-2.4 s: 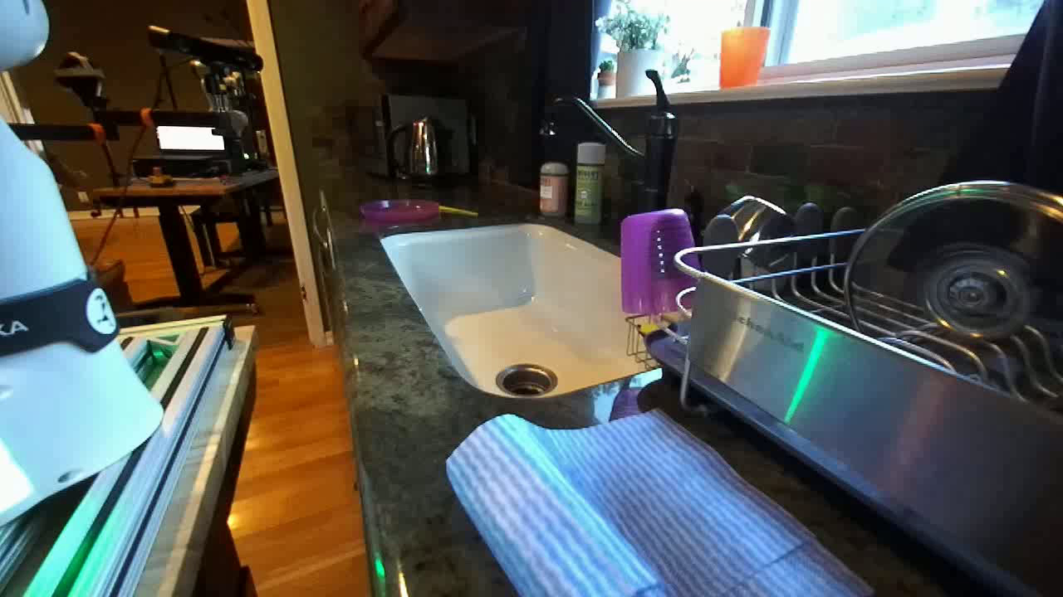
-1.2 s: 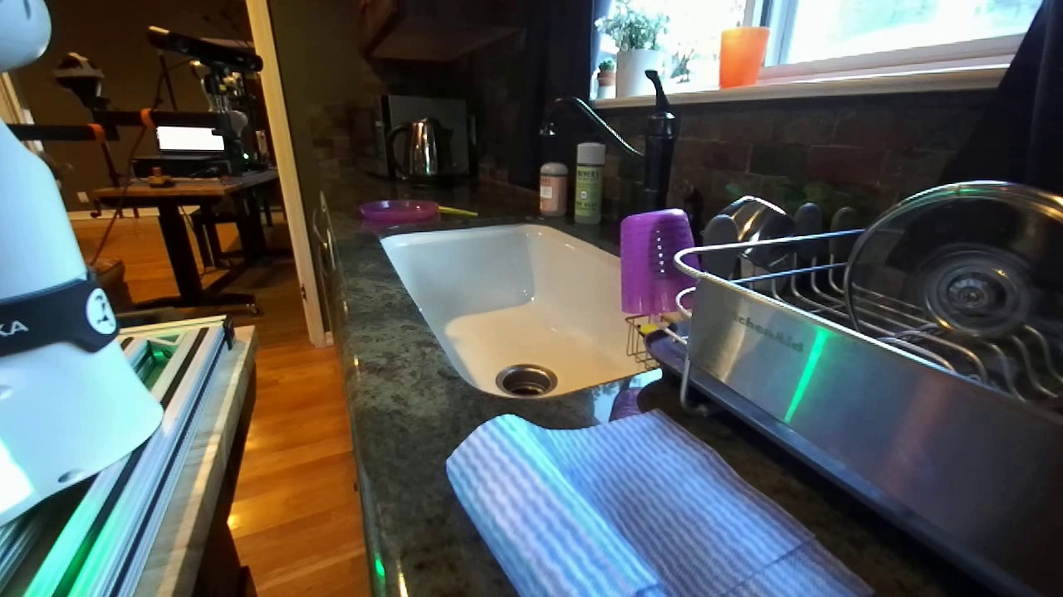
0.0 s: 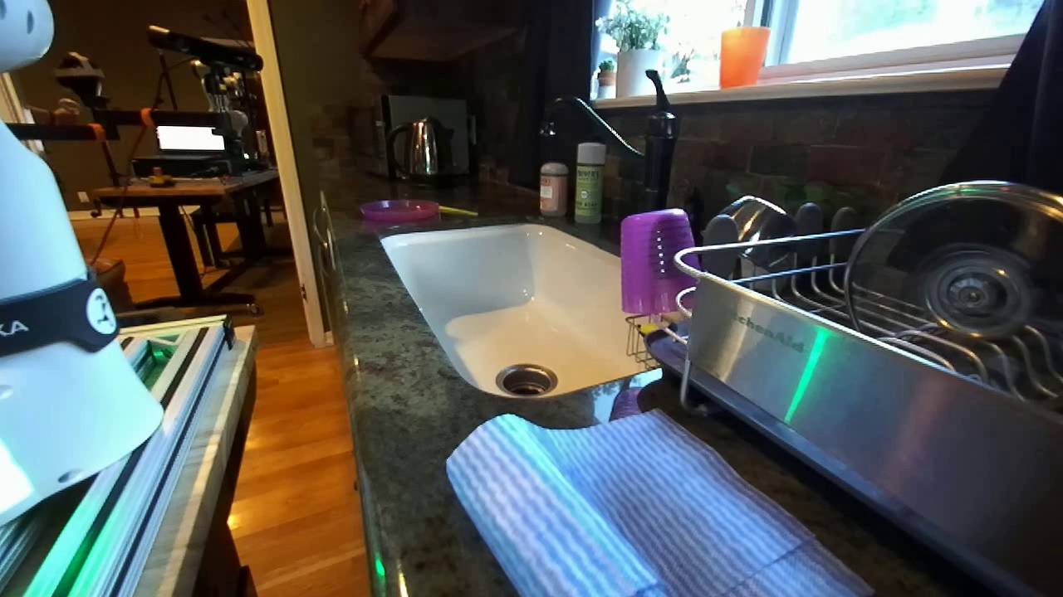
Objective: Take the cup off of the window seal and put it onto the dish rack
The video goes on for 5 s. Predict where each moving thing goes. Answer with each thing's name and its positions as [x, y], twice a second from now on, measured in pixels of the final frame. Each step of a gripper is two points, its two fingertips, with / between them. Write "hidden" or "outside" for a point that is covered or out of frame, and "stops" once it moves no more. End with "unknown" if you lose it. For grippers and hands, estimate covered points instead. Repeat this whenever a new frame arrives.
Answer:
black robot gripper: outside outside outside outside outside outside outside [741, 7]/[784, 13] [744, 32]/[774, 40] [750, 50]/[762, 53] [747, 49]/[753, 50]

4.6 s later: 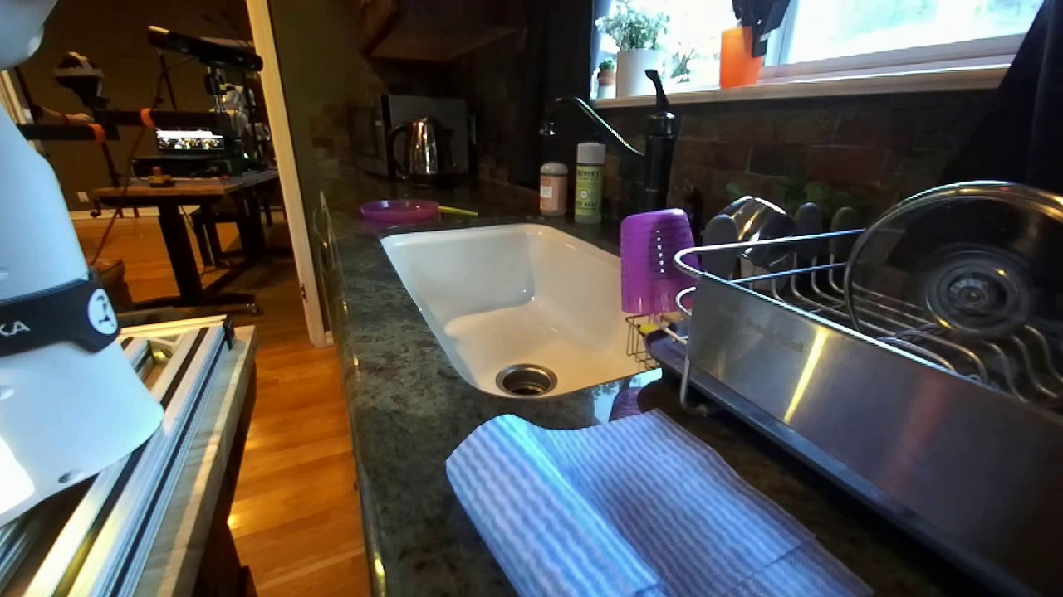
orange plastic cup: [741, 56] [734, 54] [736, 38] [745, 59] [755, 86] [745, 89] [712, 100] [746, 89] [780, 79] [786, 126] [781, 193]
black robot gripper: [751, 53]/[759, 55] [746, 47]/[752, 49] [742, 32]/[747, 30] [741, 51]/[746, 49] [741, 76]/[747, 73] [728, 78]/[735, 75] [680, 82]/[692, 81] [696, 76]/[710, 75] [712, 70]/[729, 69] [718, 115]/[737, 114] [722, 180]/[742, 178]

